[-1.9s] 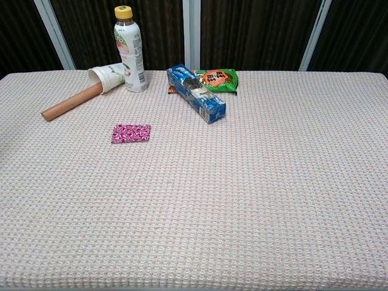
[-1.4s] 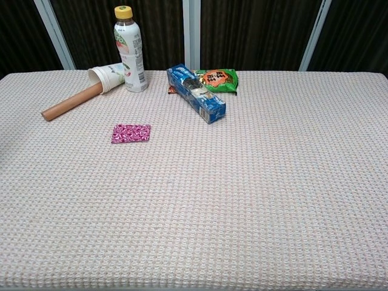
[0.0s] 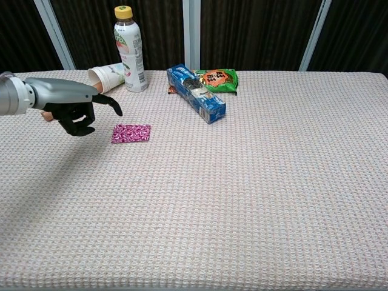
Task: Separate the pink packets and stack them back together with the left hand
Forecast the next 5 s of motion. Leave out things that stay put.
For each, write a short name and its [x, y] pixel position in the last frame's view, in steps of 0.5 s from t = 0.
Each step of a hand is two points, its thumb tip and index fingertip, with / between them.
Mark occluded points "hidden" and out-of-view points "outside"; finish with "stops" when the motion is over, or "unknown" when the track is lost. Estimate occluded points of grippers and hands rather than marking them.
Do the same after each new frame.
pink patterned packet: [131, 133] [131, 134] [129, 139] [127, 156] [127, 161] stops
pink patterned packet: hidden hidden hidden [130, 135] [130, 135] [122, 136] [105, 139] [93, 141] [86, 142] stops
left robot hand: [94, 129]/[121, 115] [102, 137]/[126, 125] [99, 145]/[125, 135] [95, 159]/[124, 151] [109, 141]/[136, 131] [107, 140]/[132, 130] [92, 145]/[117, 136] [95, 139]/[117, 127] [107, 131]/[125, 114] [119, 139]/[135, 120] [123, 144]/[136, 127]

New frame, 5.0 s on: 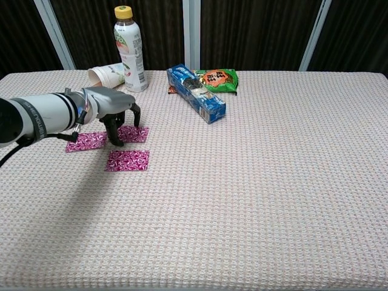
pink patterned packet: [129, 134] [129, 133] [128, 132] [123, 143] [124, 156] [127, 158] [128, 159] stops
left robot hand: [123, 144]/[136, 127] [122, 144]/[135, 126] [121, 142]/[133, 124] [116, 153]/[128, 134] [116, 166]/[128, 146] [119, 168]/[131, 148] [120, 170]/[133, 148] [111, 161]/[125, 137] [88, 144]/[99, 119] [81, 151]/[92, 128] [82, 153]/[92, 132]

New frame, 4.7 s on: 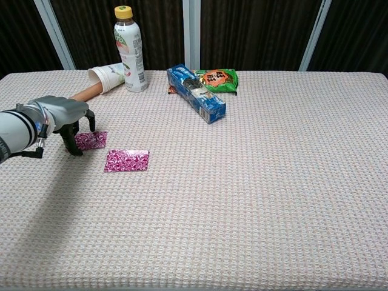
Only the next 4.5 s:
pink patterned packet: [86, 142] [87, 142] [101, 135] [123, 147] [130, 156] [131, 157] [129, 157] [128, 159] stops
left robot hand: [82, 154]/[93, 132] [82, 153]/[91, 133] [95, 147]/[104, 127] [116, 157]/[126, 137] [123, 167]/[133, 146] [123, 168]/[134, 147] [122, 169]/[133, 147] [122, 170]/[133, 148] [106, 145]/[117, 119] [82, 106]/[92, 78]

